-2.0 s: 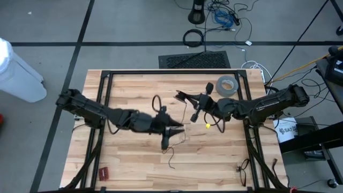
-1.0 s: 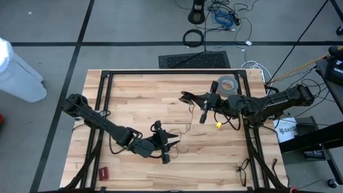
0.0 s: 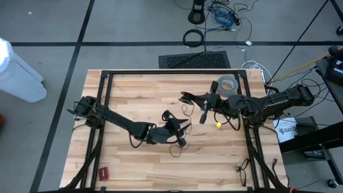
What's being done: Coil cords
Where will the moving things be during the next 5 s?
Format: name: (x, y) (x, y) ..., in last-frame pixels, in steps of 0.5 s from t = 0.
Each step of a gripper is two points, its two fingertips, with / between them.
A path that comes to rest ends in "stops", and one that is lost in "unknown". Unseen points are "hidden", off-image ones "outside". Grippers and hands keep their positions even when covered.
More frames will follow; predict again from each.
thin black cord: (184, 131) (183, 131) (183, 131) (183, 131) (183, 131) (183, 131) (183, 131) (185, 132) (196, 132) (199, 137) (199, 138)
black cord spool: (186, 99) (186, 99) (186, 99) (187, 99) (187, 99) (193, 98) (199, 98) (204, 97) (205, 96) (204, 96) (204, 99)
robot's left gripper: (188, 120)/(190, 124) (189, 118)/(191, 122) (188, 123)/(190, 127) (188, 118)/(191, 122) (190, 121)/(190, 121) (183, 127)/(183, 127) (172, 126)/(172, 126) (163, 129)/(163, 129) (165, 130)/(167, 135) (172, 116)/(175, 120) (194, 119)/(195, 125)
robot's right gripper: (189, 97)/(189, 97) (189, 97)/(189, 97) (189, 97)/(189, 97) (190, 96)/(190, 96) (190, 97)/(190, 97) (194, 98)/(194, 98) (201, 97)/(201, 97) (207, 94)/(207, 94) (207, 93)/(207, 93) (205, 94)/(205, 94) (205, 97)/(205, 97)

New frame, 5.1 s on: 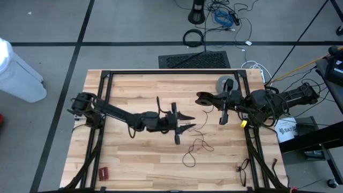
robot's left gripper: (195, 118)/(196, 124) (197, 115)/(198, 121) (197, 118)/(198, 124) (196, 117)/(198, 125) (197, 120)/(198, 128) (197, 119)/(198, 128) (199, 125)/(199, 134) (200, 125)/(199, 133) (198, 126)/(198, 135) (198, 129)/(197, 137) (196, 123)/(195, 131)

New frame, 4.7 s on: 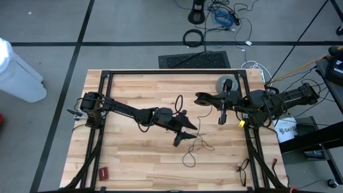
thin black cord: (199, 138) (198, 138) (198, 138) (198, 138) (198, 138) (198, 138) (198, 138) (198, 138) (193, 136) (183, 131) (171, 125)
black cord spool: (203, 100) (203, 100) (202, 101) (201, 101) (201, 101) (201, 101) (201, 101) (201, 101) (201, 102) (200, 105) (195, 108)
robot's left gripper: (197, 130)/(196, 138) (194, 120)/(193, 128) (195, 121)/(193, 129) (193, 128)/(191, 135) (194, 131)/(192, 139) (193, 129)/(193, 136) (193, 130)/(192, 136) (192, 130)/(192, 134) (183, 121)/(183, 121) (163, 108)/(163, 108) (151, 101)/(151, 101)
robot's right gripper: (204, 98)/(204, 98) (204, 98)/(204, 98) (202, 99)/(202, 99) (202, 99)/(202, 99) (202, 99)/(202, 99) (202, 99)/(202, 99) (202, 99)/(202, 99) (202, 99)/(202, 99) (202, 99)/(202, 99) (201, 102)/(201, 102) (197, 105)/(197, 105)

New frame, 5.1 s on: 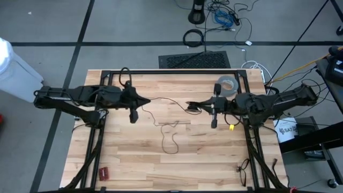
thin black cord: (169, 123) (171, 124) (174, 127) (177, 131) (178, 132) (178, 132) (178, 132) (178, 132) (178, 132) (176, 132) (174, 131)
black cord spool: (193, 108) (191, 102) (192, 100) (192, 101) (192, 102) (192, 102) (192, 102) (192, 102) (192, 102) (192, 103) (191, 106)
robot's left gripper: (151, 100)/(151, 100) (162, 117)/(162, 117) (162, 120)/(162, 122) (168, 107)/(170, 115) (169, 111)/(170, 120) (191, 114)/(193, 124) (196, 117)/(199, 127) (199, 118)/(201, 128) (200, 120)/(201, 127) (199, 117)/(199, 118) (193, 122)/(193, 122)
robot's right gripper: (195, 104)/(195, 104) (191, 99)/(191, 99) (193, 98)/(193, 98) (192, 99)/(192, 99) (192, 100)/(192, 100) stops

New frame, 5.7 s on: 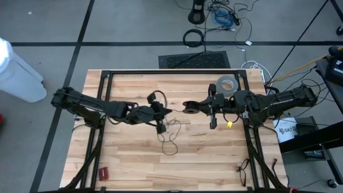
black cord spool: (191, 109) (190, 109) (184, 106) (178, 97) (177, 95) (176, 95) (176, 95) (178, 96) (184, 99) (191, 107) (192, 108)
robot's left gripper: (172, 110)/(172, 110) (162, 104)/(162, 104) (165, 102)/(165, 103) (174, 101)/(174, 101) (183, 104)/(183, 104) (183, 104)/(184, 106) (183, 104)/(184, 107) (184, 108)/(186, 111) (182, 120)/(183, 124) (179, 129)/(180, 132) (193, 124)/(193, 128)
robot's right gripper: (191, 106)/(191, 106) (191, 106)/(191, 106) (187, 104)/(187, 104) (182, 94)/(182, 94) (179, 91)/(179, 91) (179, 91)/(179, 91) (179, 92)/(179, 92) (180, 93)/(180, 93) (184, 96)/(184, 96) (190, 104)/(190, 104) (190, 104)/(190, 104)

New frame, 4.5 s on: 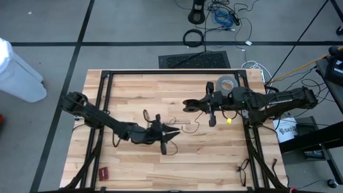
thin black cord: (177, 132) (177, 132) (177, 132) (177, 132) (177, 132) (177, 132) (176, 132) (175, 133) (172, 133) (169, 132) (168, 131)
robot's left gripper: (179, 129)/(180, 132) (193, 124)/(193, 128) (195, 127)/(195, 136) (194, 128)/(195, 138) (194, 128)/(195, 136) (195, 128)/(195, 135) (194, 128)/(195, 132) (188, 125)/(189, 125) (183, 122)/(183, 122) (172, 117)/(172, 117) (163, 114)/(163, 114)

